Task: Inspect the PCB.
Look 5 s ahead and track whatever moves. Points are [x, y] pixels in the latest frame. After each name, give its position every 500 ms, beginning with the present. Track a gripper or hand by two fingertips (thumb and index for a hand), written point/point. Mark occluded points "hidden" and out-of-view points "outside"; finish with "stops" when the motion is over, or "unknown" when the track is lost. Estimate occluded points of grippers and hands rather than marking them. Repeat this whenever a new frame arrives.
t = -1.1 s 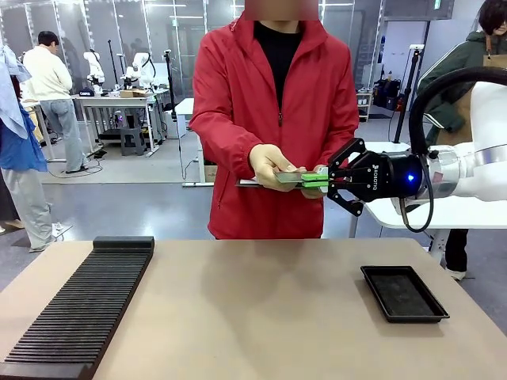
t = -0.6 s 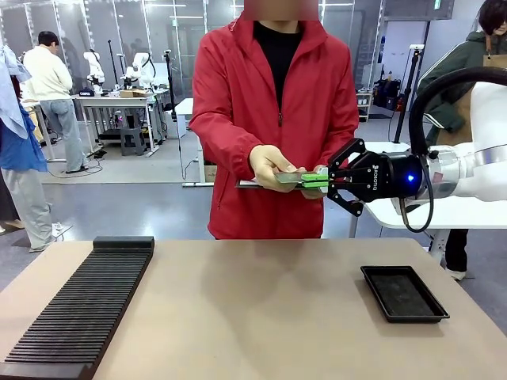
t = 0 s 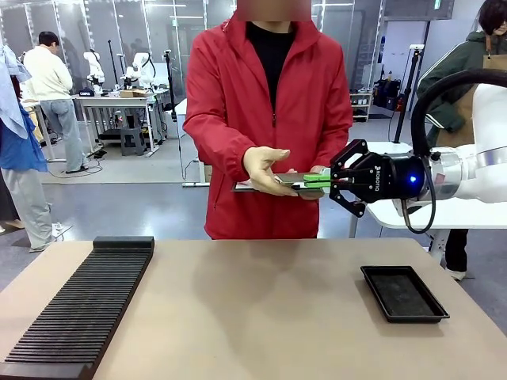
green circuit board: [298, 178] [315, 185] [349, 202] [394, 229] [408, 244] [414, 250] [409, 257] [401, 269] [394, 277] [394, 282] [394, 288]
black clipboard with paper: [277, 184] [276, 185] [277, 187] [274, 186] [263, 183] [254, 180] [250, 179] [248, 179] [246, 177] stops
reddish pen: hidden hidden [273, 185] [270, 184] [254, 155] [249, 148] [241, 155] [226, 155] [240, 155] [235, 153] [229, 152]
hand on the left: [289, 152]/[295, 194] [280, 153]/[289, 196] [276, 162]/[277, 189] [275, 177]/[265, 180] [261, 157]/[257, 162] [256, 152]/[255, 160] [247, 159]/[245, 167] [233, 156]/[231, 164] [246, 160]/[245, 168] [241, 158]/[240, 166] [236, 156]/[234, 164]
hand on the right: [311, 173]/[299, 193] [310, 177]/[297, 194] [309, 180]/[297, 196] [305, 180]/[294, 196] [297, 177]/[287, 193] [288, 174]/[278, 189] [284, 172]/[273, 187] stops
robot's right gripper: [305, 182]/[305, 180] [312, 181]/[312, 179] [355, 210]/[355, 208] [401, 242]/[400, 240] [424, 266]/[423, 265] [425, 265]/[424, 264] [414, 274]/[414, 273] [410, 286]/[410, 286] [403, 291]/[403, 290] [405, 298]/[398, 292] [414, 302]/[394, 288]

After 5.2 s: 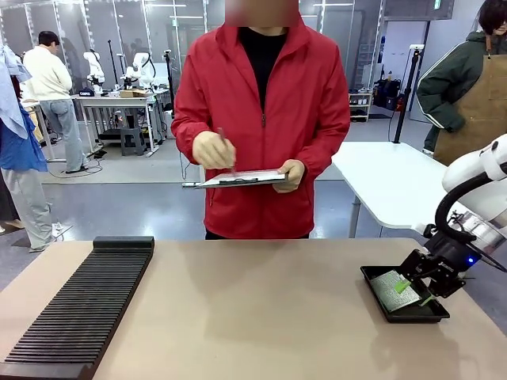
black clipboard with paper: [242, 179] [249, 179] [258, 179] [265, 176] [261, 168] [240, 165] [235, 164] [235, 163] [236, 162] [246, 158] [254, 150]
reddish pen: [227, 151] [245, 154] [237, 153] [256, 148] [253, 157] [231, 156] [226, 156] [225, 155] [227, 154] [240, 146] [245, 135]
hand on the left: [234, 155]/[232, 163] [251, 159]/[248, 167] [244, 155]/[241, 163] [264, 150]/[259, 157] [260, 160]/[251, 165] [239, 155]/[231, 162] [233, 151]/[225, 160] [230, 149]/[223, 159] [231, 145]/[225, 156] [242, 135]/[237, 146] [246, 124]/[242, 135]
hand on the right: [280, 171]/[272, 185] [286, 170]/[277, 186] [295, 171]/[285, 186] [302, 169]/[290, 182] [294, 161]/[278, 171] [275, 152]/[263, 164] [271, 150]/[260, 162] [270, 149]/[259, 161] [272, 148]/[261, 160] [282, 144]/[272, 156] [291, 139]/[280, 150]
robot's right gripper: [420, 303]/[395, 288] [427, 299]/[397, 288] [429, 300]/[398, 288] [429, 300]/[397, 288] [429, 300]/[398, 288] [440, 296]/[411, 277] [440, 299]/[429, 263] [461, 308]/[467, 262] [472, 305]/[484, 258] stops

